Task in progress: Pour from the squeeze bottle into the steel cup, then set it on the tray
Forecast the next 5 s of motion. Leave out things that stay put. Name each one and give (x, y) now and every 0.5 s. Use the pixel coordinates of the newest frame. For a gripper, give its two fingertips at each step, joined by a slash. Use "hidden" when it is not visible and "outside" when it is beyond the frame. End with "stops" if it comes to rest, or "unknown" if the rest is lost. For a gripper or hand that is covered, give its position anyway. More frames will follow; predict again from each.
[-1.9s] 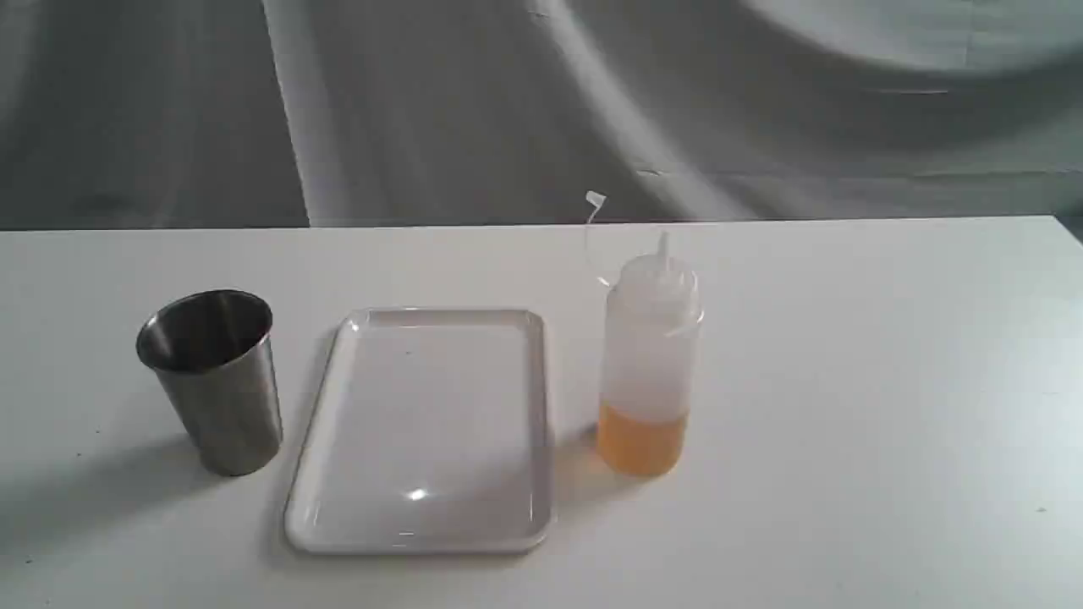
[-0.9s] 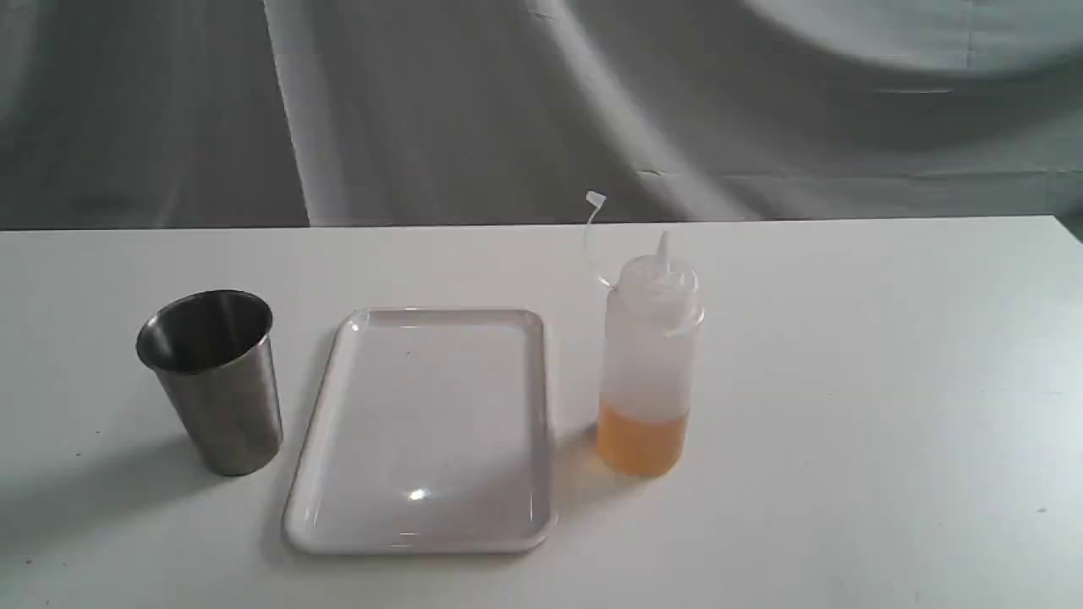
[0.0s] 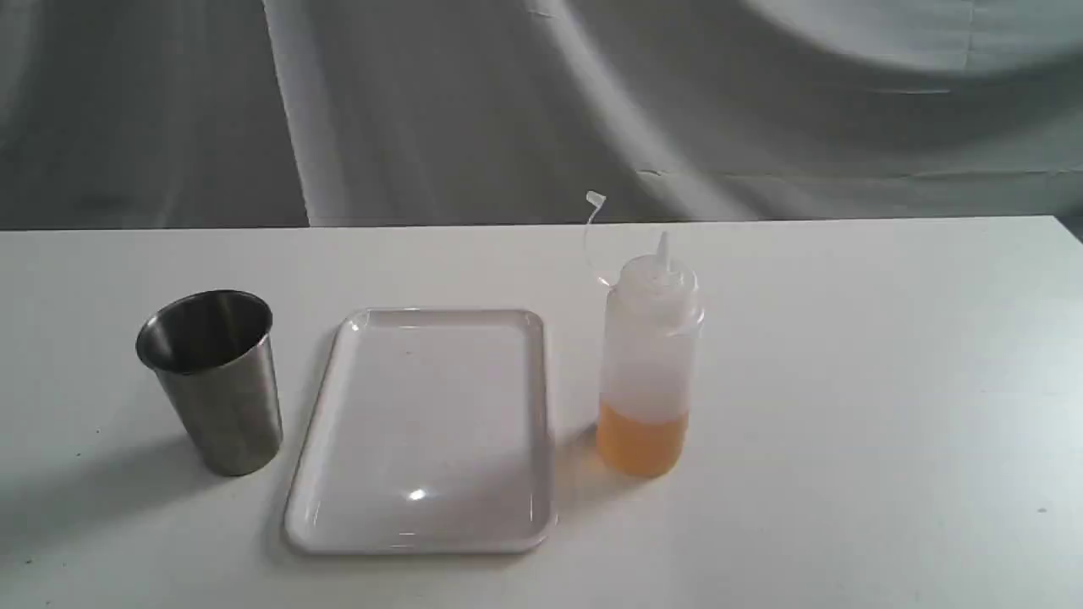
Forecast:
translucent squeeze bottle with amber liquid: (648, 365) (648, 365) (648, 365) (648, 365) (648, 365) (648, 365) (648, 365) (648, 365) (649, 365) (650, 364) (660, 341)
robot's right gripper: outside (1002, 181)/(1002, 181) (910, 139)/(910, 139) (740, 329)/(740, 329) (719, 415)/(719, 415) (675, 441)/(754, 405) (669, 431)/(784, 390) (642, 382)/(755, 345) (610, 385)/(715, 351) (611, 383)/(711, 351) (624, 383)/(702, 360)

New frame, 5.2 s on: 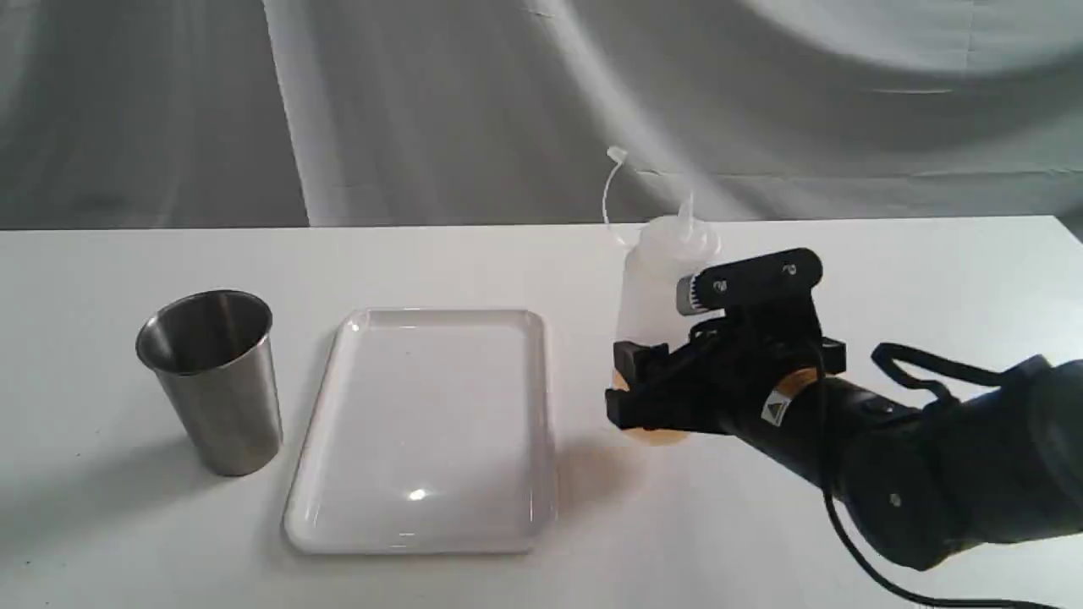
translucent squeeze bottle with amber liquid: (665, 330) (653, 208) (569, 96) (498, 114) (436, 179) (384, 231) (374, 226) (350, 233) (359, 235) (375, 227) (380, 219)
robot's right gripper: (627, 357)/(707, 335) (616, 243)/(701, 210) (541, 90)/(634, 41) (406, 182)/(488, 128) (364, 263)/(430, 194) (385, 274)/(431, 195) (376, 260)/(409, 181) (369, 269)/(391, 188) (384, 271)/(390, 189) (397, 268)/(389, 185) (408, 263)/(392, 181)

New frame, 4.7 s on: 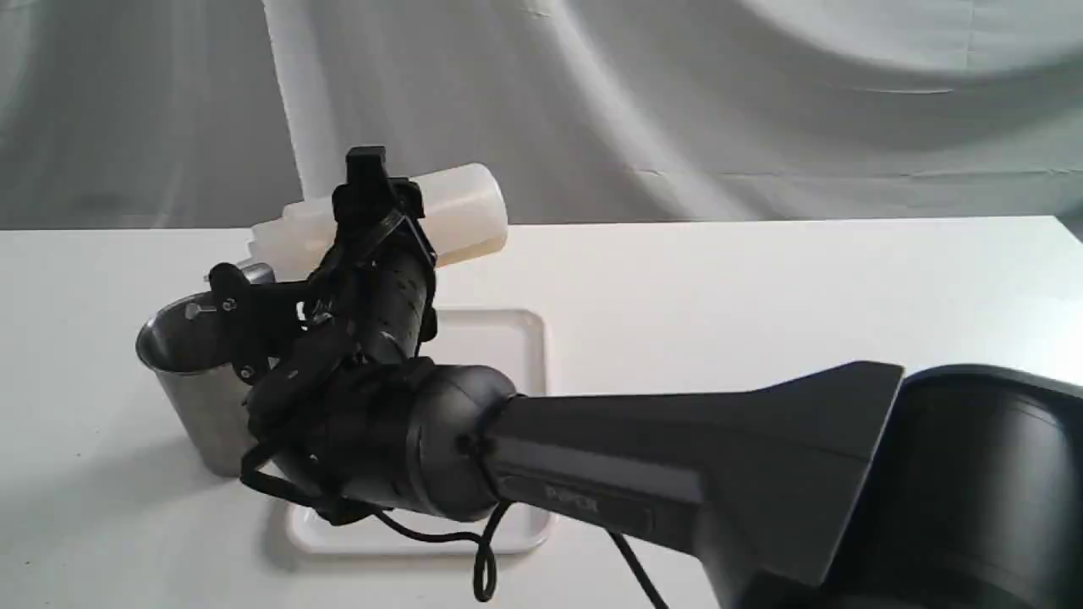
translucent squeeze bottle with amber liquid: (381, 223) (380, 215) (378, 208) (377, 200) (374, 191) (372, 184) stops
robot's right gripper: (405, 264)/(392, 182) (408, 263)/(392, 182) (403, 257)/(382, 174) (406, 241)/(382, 158) (407, 234)/(376, 151) (406, 223)/(368, 140) stops

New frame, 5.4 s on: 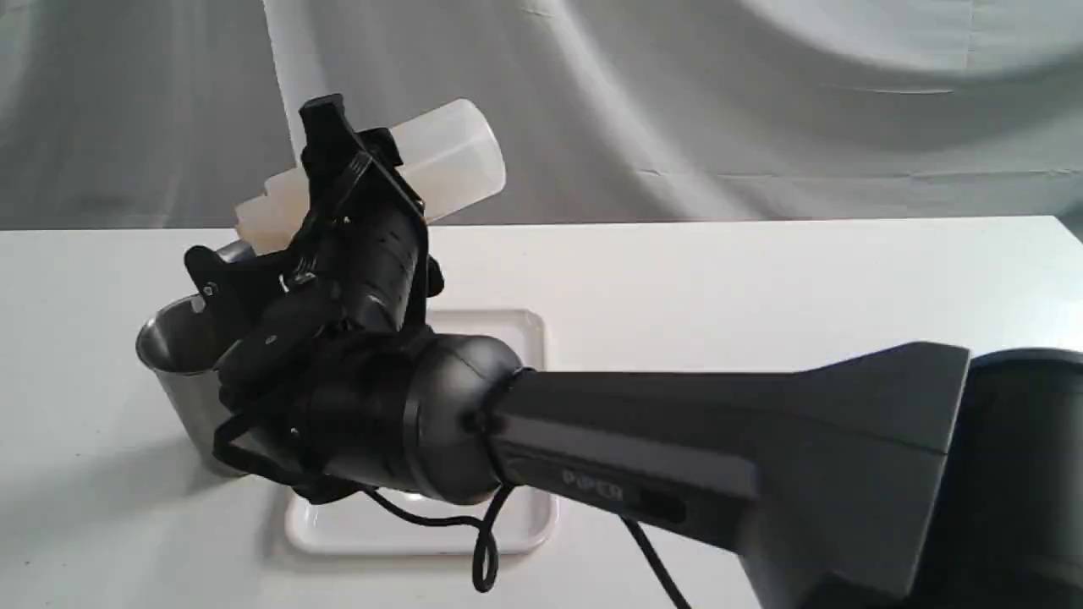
translucent squeeze bottle with amber liquid: (374, 181) (384, 189) (394, 196) (418, 98) (437, 51) (431, 93) (408, 164) (401, 222) (431, 211) (434, 250) (437, 288)
robot's right gripper: (406, 222)/(375, 137) (379, 222)/(405, 139) (374, 240)/(445, 188) (382, 140)/(473, 97) (395, 56)/(499, 17) (399, 138)/(491, 91) (378, 220)/(456, 163) (381, 267)/(455, 219) (401, 252)/(478, 219) (413, 287)/(488, 250) (412, 333)/(483, 294)

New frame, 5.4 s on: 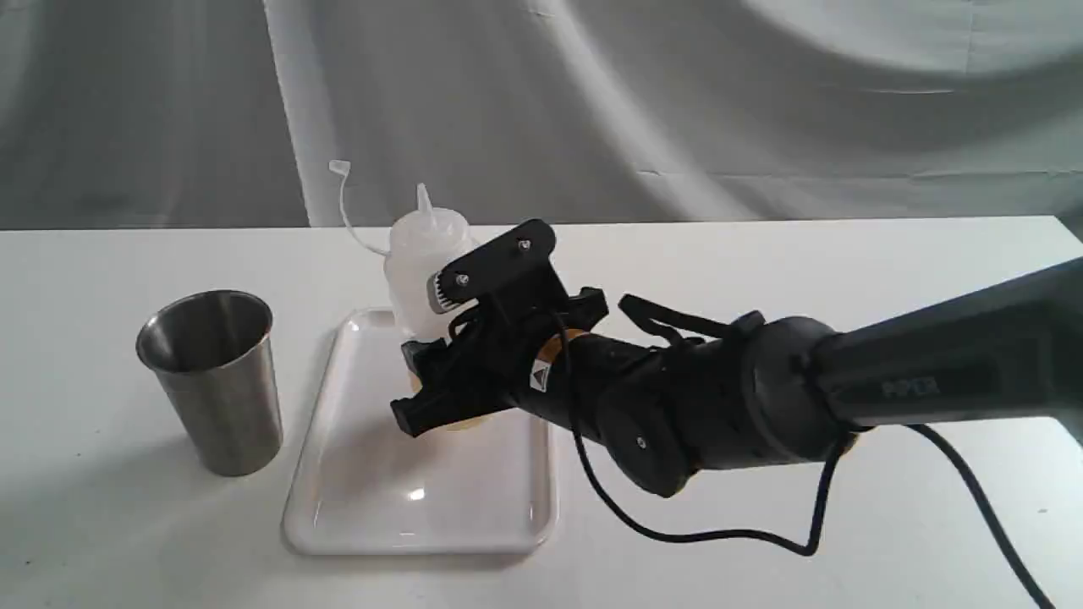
translucent squeeze bottle with amber liquid: (440, 318) (440, 328) (432, 340) (426, 354) stops
robot's right gripper: (417, 354)/(486, 313) (417, 363)/(486, 323) (409, 367)/(479, 328) (406, 378)/(476, 339) (399, 389)/(469, 349) (378, 387)/(481, 327) (357, 288)/(475, 229) (395, 169)/(540, 91) (702, 377)/(792, 297) (906, 475)/(906, 475) (914, 507)/(914, 507)

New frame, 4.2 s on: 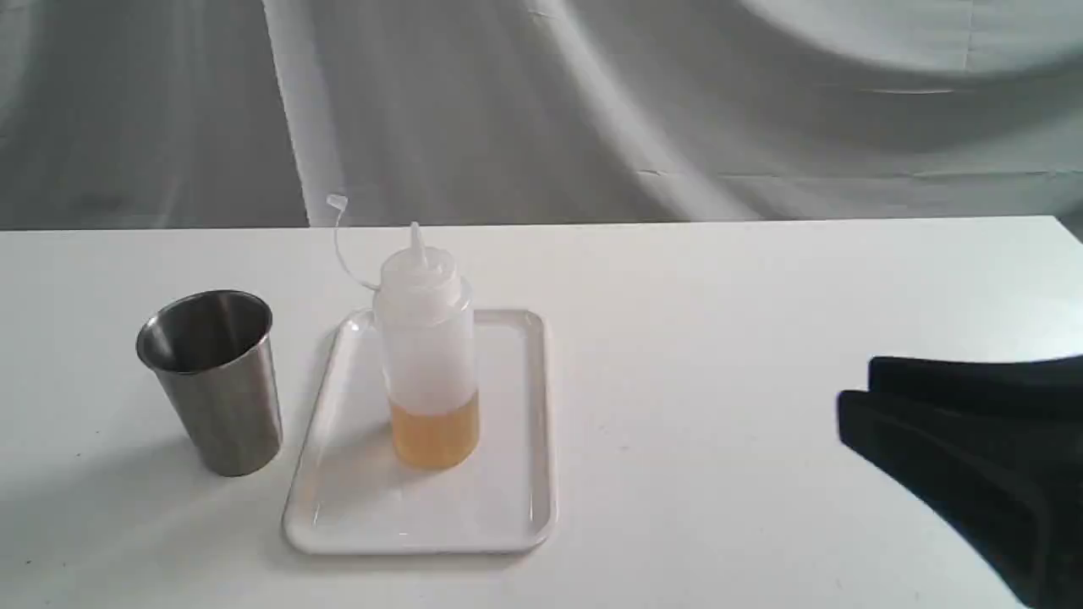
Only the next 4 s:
robot's right gripper: (840, 412)/(868, 381) (908, 498)/(908, 498) (987, 519)/(987, 519) outside outside stops

